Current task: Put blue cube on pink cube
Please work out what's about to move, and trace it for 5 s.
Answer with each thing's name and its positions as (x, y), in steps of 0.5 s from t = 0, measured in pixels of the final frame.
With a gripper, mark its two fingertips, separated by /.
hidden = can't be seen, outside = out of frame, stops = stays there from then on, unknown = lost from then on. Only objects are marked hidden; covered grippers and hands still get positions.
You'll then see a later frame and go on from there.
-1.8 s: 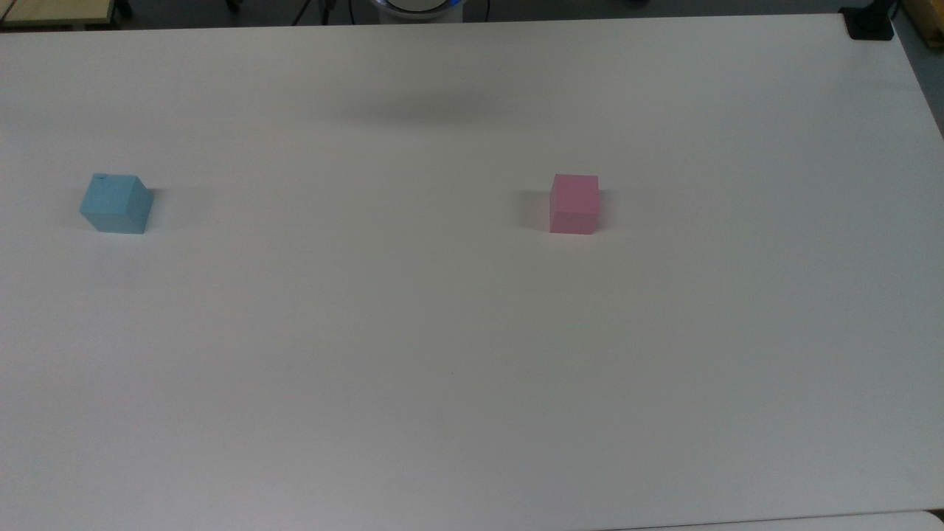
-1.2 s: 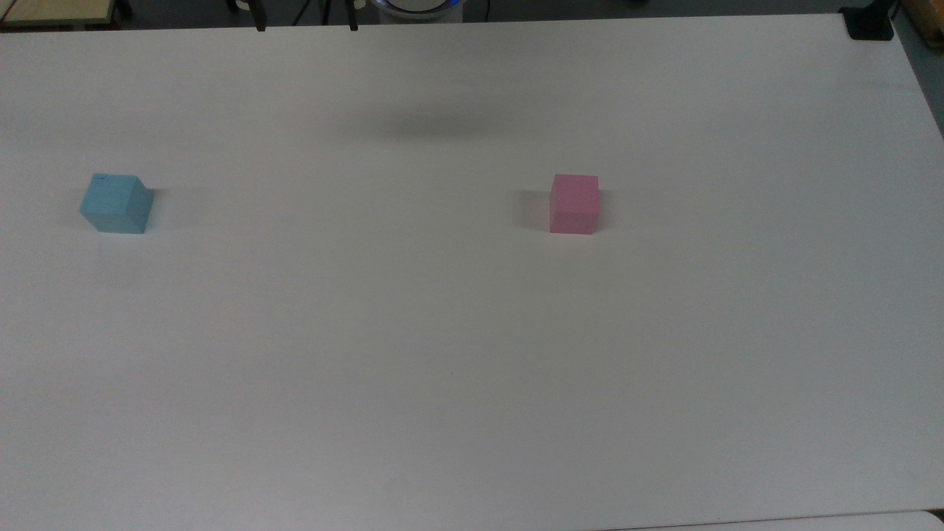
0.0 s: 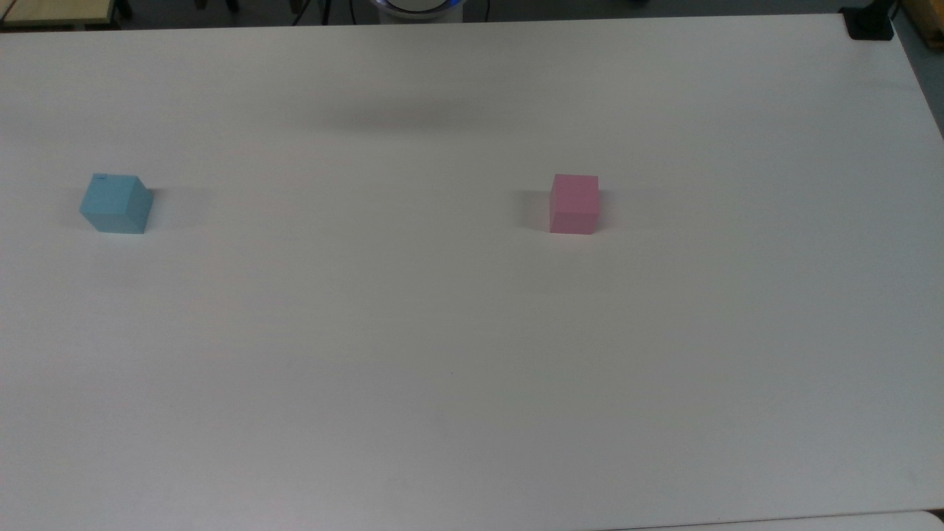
blue cube: (116, 204) (116, 204) (116, 204) (116, 204) (116, 204) (116, 204) (118, 214) (116, 219) (111, 220) stops
gripper: (206, 4)/(294, 11) (207, 6)/(295, 12) (219, 3)/(306, 7) (89, 20)/(172, 27) (69, 105)/(136, 118) (93, 174)/(156, 185) (91, 193)/(150, 205) (105, 212)/(138, 219) (95, 209)/(143, 219) (77, 201)/(141, 216) (67, 194)/(131, 209)

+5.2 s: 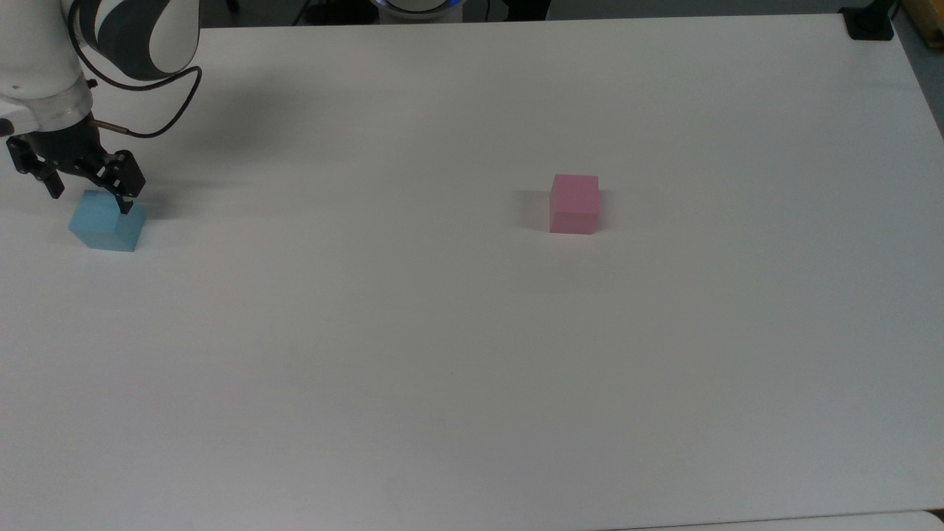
blue cube: (109, 220) (95, 221) (88, 187) (159, 104) (301, 103) (415, 113) (515, 132) (567, 150) (575, 173) (581, 180) (579, 180)
gripper: (60, 195)/(124, 211) (74, 206)/(118, 217) (64, 174)/(109, 185) (128, 86)/(178, 93) (280, 89)/(333, 93) (386, 104)/(439, 108) (494, 120)/(545, 126) (553, 144)/(601, 151) (561, 177)/(605, 184) (564, 177)/(612, 185) (552, 173)/(617, 188)

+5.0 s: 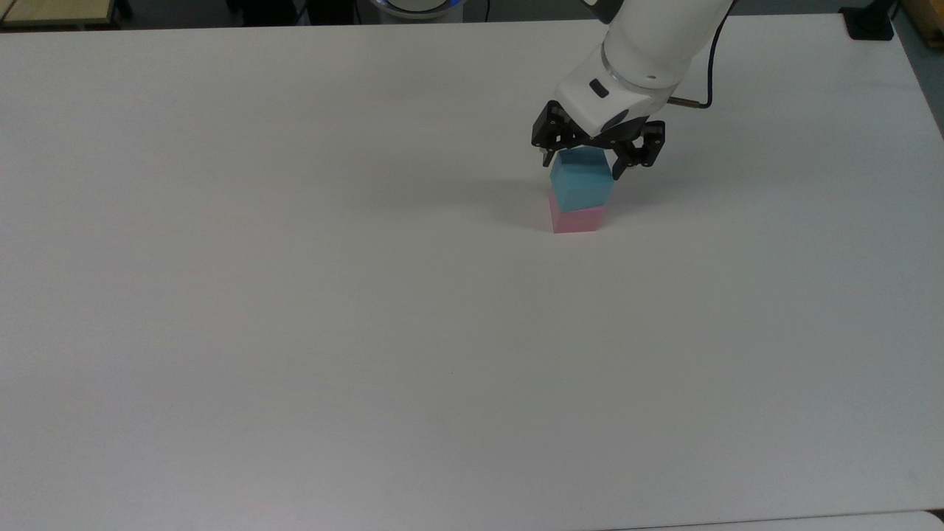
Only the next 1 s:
blue cube: (581, 180) (556, 179) (538, 162)
gripper: (554, 173)/(619, 188) (392, 74)/(469, 97) outside/(342, 12)

